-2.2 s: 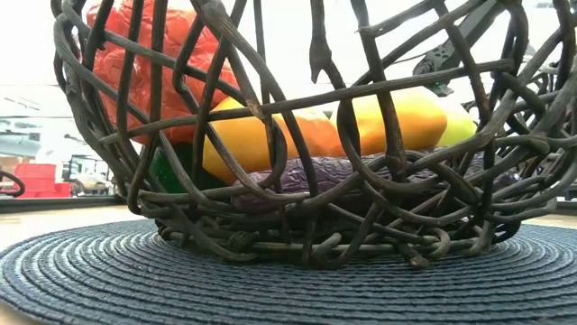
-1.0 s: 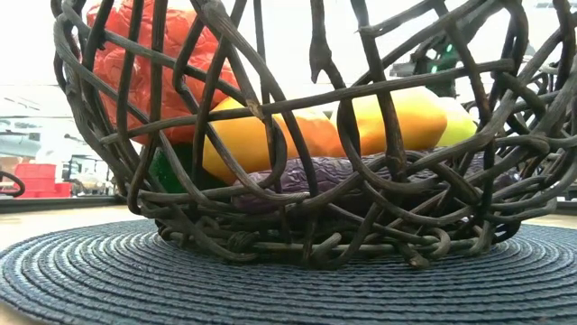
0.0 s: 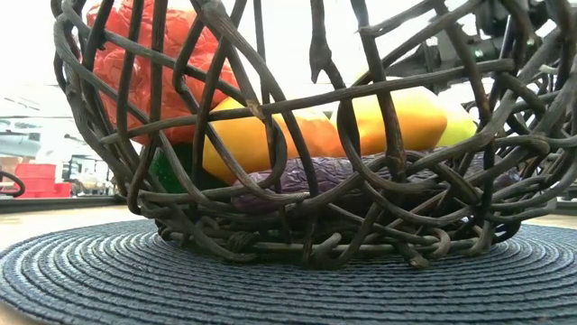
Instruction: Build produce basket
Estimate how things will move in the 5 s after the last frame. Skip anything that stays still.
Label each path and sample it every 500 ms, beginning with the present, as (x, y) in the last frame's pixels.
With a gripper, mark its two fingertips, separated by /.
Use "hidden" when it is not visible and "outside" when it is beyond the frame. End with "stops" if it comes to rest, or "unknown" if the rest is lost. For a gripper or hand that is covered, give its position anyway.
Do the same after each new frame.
orange round fruit: (375, 89) (377, 88) (380, 87) (378, 60) (376, 12) (338, 14) (314, 36) (291, 58) (277, 71) stops
right gripper: (362, 83)/(397, 87) (367, 80)/(396, 84) (371, 78)/(395, 81) (373, 54)/(397, 66) (370, 11)/(400, 27) (335, 7)/(377, 23) (333, 22)/(363, 37) (331, 38)/(349, 52) (344, 41)/(350, 70) (368, 64)/(383, 78) (399, 97)/(420, 103)

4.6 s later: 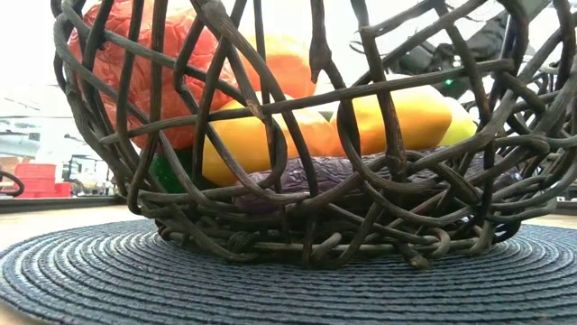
right gripper: (371, 70)/(389, 79) (406, 104)/(428, 108) (406, 118)/(428, 122) (406, 122)/(428, 126) (405, 122)/(426, 126) (403, 122)/(421, 126) (402, 122)/(416, 126) (406, 122)/(417, 126) (406, 118)/(415, 122) (381, 97)/(390, 101) (351, 77)/(358, 81)

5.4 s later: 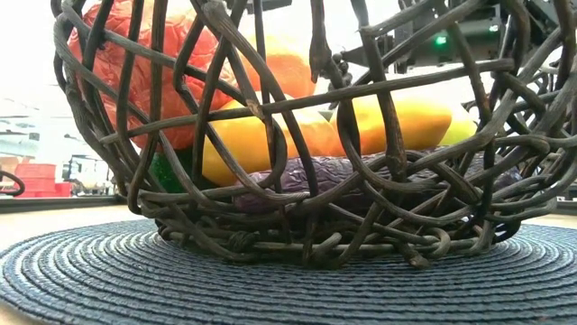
dark grape bunch: (334, 78) (322, 57) (306, 29) (304, 22) (298, 10) (282, 2) hidden hidden hidden hidden hidden
left gripper: (292, 2)/(270, 7) (308, 3)/(285, 5) (320, 21)/(300, 23) (320, 25)/(305, 28) (317, 26)/(305, 30) outside outside outside outside outside outside
right gripper: (334, 55)/(341, 58) (315, 29)/(321, 33) (301, 16)/(308, 20) (299, 14)/(307, 18) (298, 7)/(311, 15) outside outside outside outside outside outside

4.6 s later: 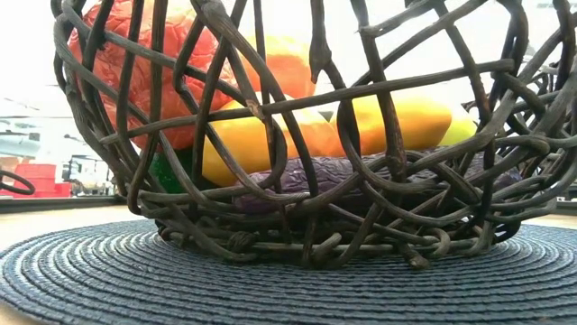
dark grape bunch: hidden hidden hidden (401, 52) (349, 90) (355, 102) stops
left gripper: outside outside outside (394, 37)/(373, 48) (347, 77)/(323, 90) outside outside outside outside outside outside
right gripper: outside outside outside outside outside outside outside (396, 47)/(408, 54) (427, 79)/(444, 89) (444, 88)/(462, 103) outside

